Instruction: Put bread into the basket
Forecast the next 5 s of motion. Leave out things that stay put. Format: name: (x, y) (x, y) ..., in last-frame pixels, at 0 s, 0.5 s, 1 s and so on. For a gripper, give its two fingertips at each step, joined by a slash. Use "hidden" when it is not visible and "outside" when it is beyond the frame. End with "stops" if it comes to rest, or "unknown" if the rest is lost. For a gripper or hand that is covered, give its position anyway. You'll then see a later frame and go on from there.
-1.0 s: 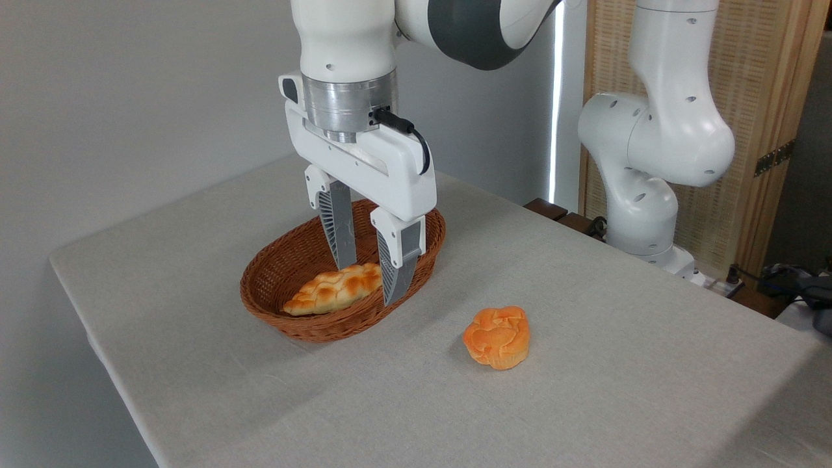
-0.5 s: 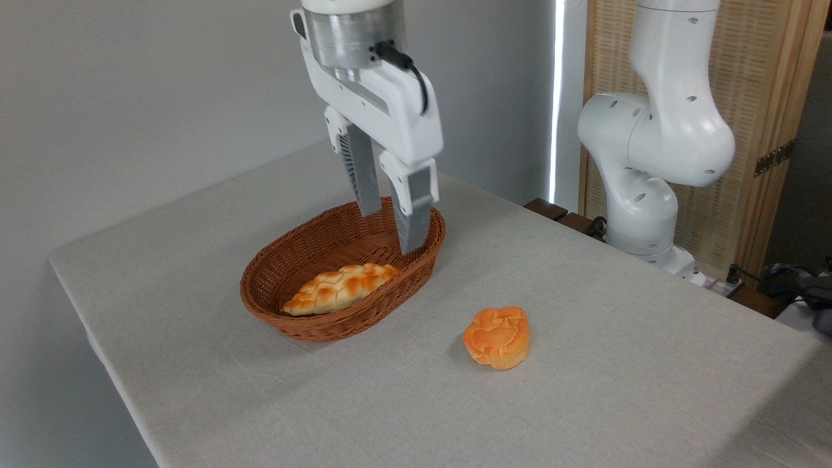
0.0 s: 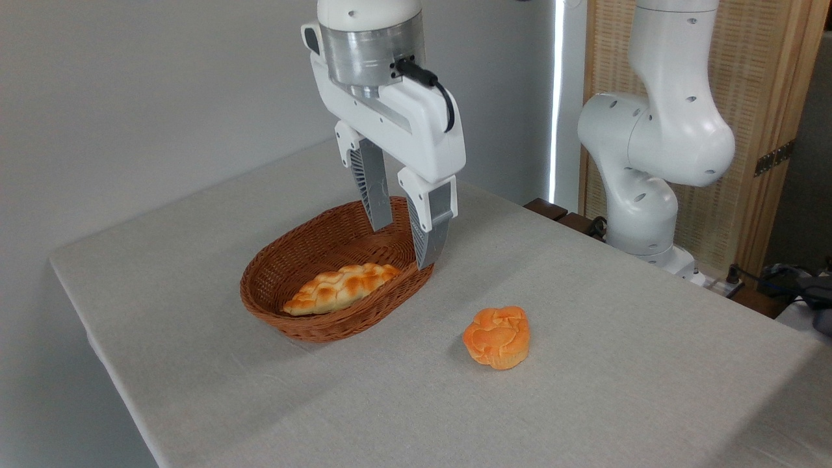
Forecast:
round orange knotted bun: (497, 338) (497, 338) (497, 338) (497, 338) (498, 338) (500, 338) (500, 338) (500, 339) (499, 339) (497, 339) (461, 316)
white gripper with grey fingers: (382, 227)/(425, 266) (376, 256)/(412, 300) (398, 269)/(432, 313) (421, 282)/(452, 327) (442, 295)/(471, 342) (464, 308)/(490, 356) (479, 320)/(501, 364) (484, 329)/(500, 362) (489, 338)/(500, 360) (490, 341)/(496, 356) (453, 314)/(460, 329)

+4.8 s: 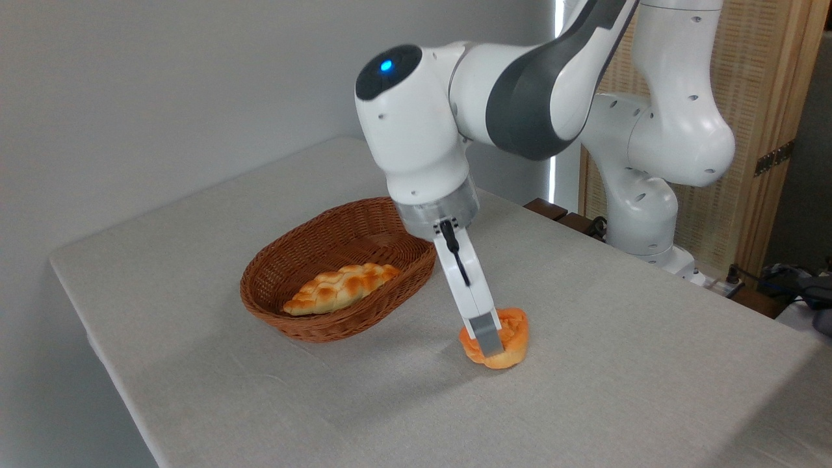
round orange knotted bun: (494, 338) (412, 283) (343, 238) (331, 240) (322, 246) stops
white gripper with grey fingers: (486, 338)/(493, 354) (404, 278)/(411, 293) (335, 230)/(343, 244) (327, 235)/(342, 260) (325, 245)/(351, 284) (325, 251)/(355, 292) (325, 252)/(355, 294) (325, 252)/(355, 294) (325, 256)/(356, 298) (323, 258)/(353, 300) (317, 257)/(348, 298)

